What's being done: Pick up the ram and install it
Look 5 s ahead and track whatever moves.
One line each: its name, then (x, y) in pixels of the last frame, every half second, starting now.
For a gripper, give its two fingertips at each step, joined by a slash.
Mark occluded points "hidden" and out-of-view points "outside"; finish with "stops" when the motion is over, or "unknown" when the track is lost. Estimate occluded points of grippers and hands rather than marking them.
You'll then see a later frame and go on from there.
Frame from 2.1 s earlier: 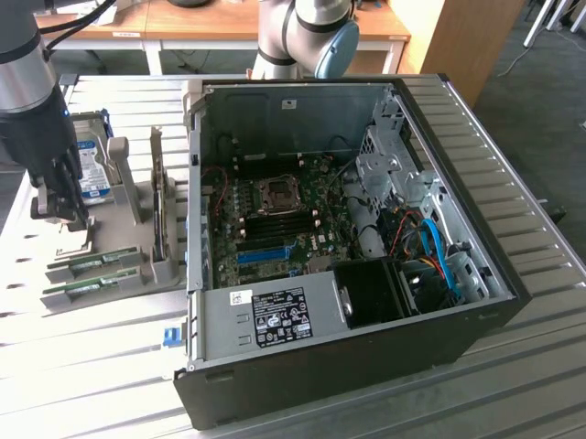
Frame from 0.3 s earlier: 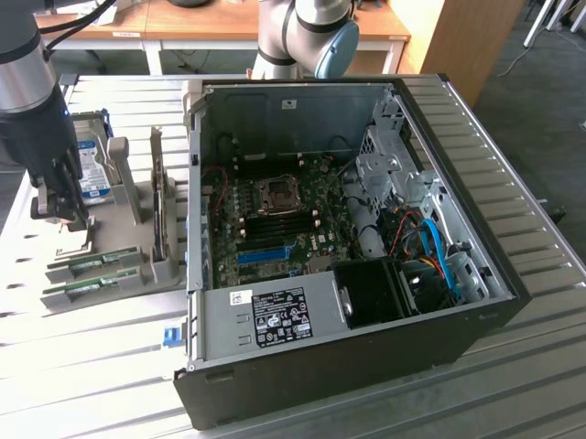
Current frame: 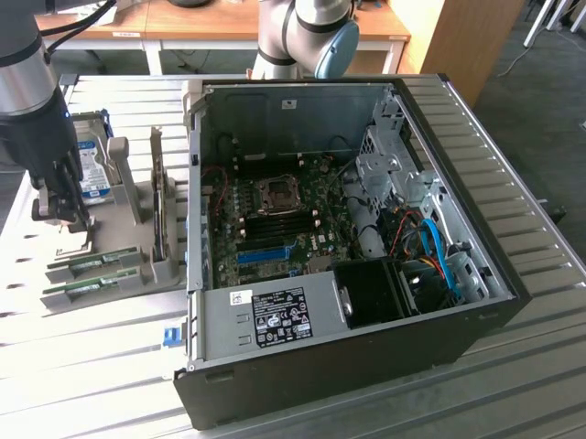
black robot gripper: (79, 230)/(81, 220) (80, 233)/(82, 223) (80, 235)/(82, 225) (80, 237)/(82, 227) (78, 242)/(80, 232) (77, 247)/(79, 237) (75, 252)/(77, 242) (74, 258)/(76, 247) (74, 261)/(76, 250) (75, 264)/(77, 253) (77, 267)/(78, 256)

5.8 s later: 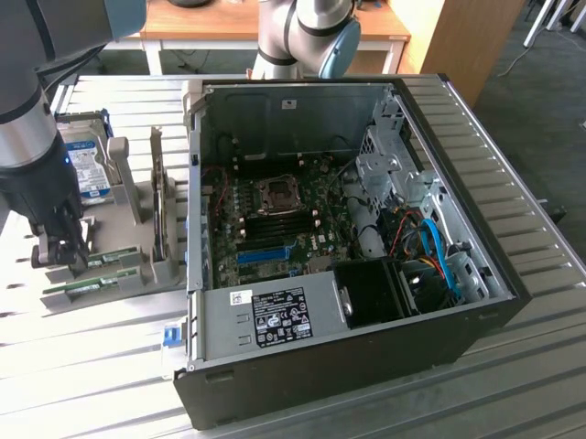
black robot gripper: (79, 271)/(80, 260) (79, 272)/(80, 261) (78, 273)/(79, 262) (78, 275)/(79, 264) (80, 277)/(81, 266) (81, 279)/(82, 268) (82, 280)/(82, 269) (82, 281)/(83, 270) (83, 283)/(84, 272) (84, 283)/(85, 272) (89, 283)/(90, 272)

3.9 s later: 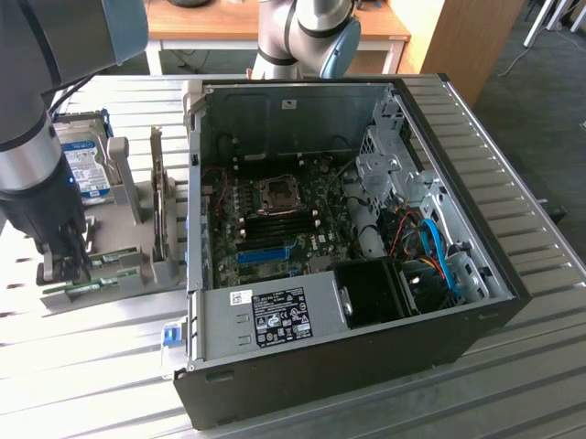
black robot gripper: (82, 283)/(83, 272) (84, 283)/(85, 272) (88, 283)/(89, 272) (94, 283)/(95, 272) (96, 283)/(97, 272) (99, 283)/(99, 272) stops

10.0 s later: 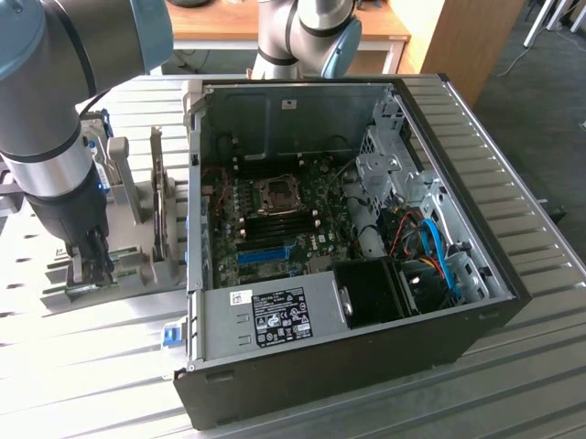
green RAM stick: (92, 284) (92, 284) (92, 284) (92, 284) (92, 284) (91, 282) (89, 280) (87, 276) (85, 272) (82, 266) (77, 256)
black robot gripper: (105, 284)/(104, 273) (105, 281)/(104, 275) (104, 280)/(104, 277) (104, 280)/(104, 277) (104, 279)/(104, 277) (103, 277)/(103, 274) (102, 274)/(102, 271) (100, 271)/(100, 268) (98, 267)/(98, 264) (95, 261)/(95, 258) (90, 252)/(90, 249)

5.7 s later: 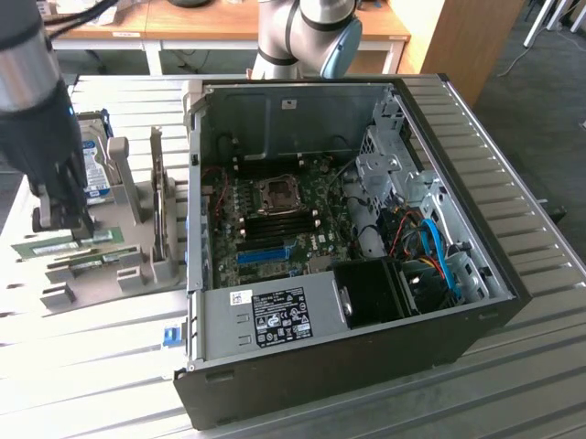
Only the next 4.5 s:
green RAM stick: (69, 242) (65, 235) (60, 225) (55, 217) (48, 203) (42, 192) (37, 181) (32, 171) (28, 164) (26, 159)
black robot gripper: (83, 238)/(83, 235) (80, 229)/(80, 226) (75, 219)/(75, 216) (70, 209)/(70, 207) (63, 196)/(63, 193) (58, 185)/(58, 182) (53, 174)/(53, 171) (48, 164)/(48, 161) (43, 155)/(44, 152) (40, 150)/(41, 147)

